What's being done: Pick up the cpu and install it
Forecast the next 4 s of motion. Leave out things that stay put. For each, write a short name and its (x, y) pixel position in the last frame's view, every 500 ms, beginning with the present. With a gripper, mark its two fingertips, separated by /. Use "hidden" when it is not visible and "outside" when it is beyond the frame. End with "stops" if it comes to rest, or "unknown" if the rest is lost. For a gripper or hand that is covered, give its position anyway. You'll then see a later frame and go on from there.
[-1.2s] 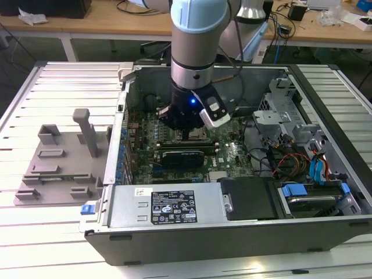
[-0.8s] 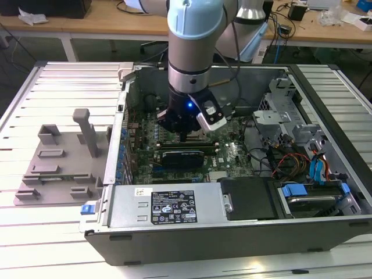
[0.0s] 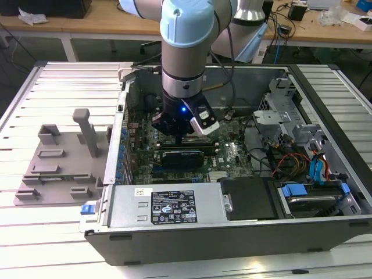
gripper: (178, 143)/(178, 143) (176, 142)/(175, 142) (174, 141)/(174, 141) (176, 139)/(176, 139) (184, 137)/(184, 137) (189, 136)/(189, 136) (191, 134)/(190, 134) (191, 129)/(191, 129) (192, 121)/(192, 121)

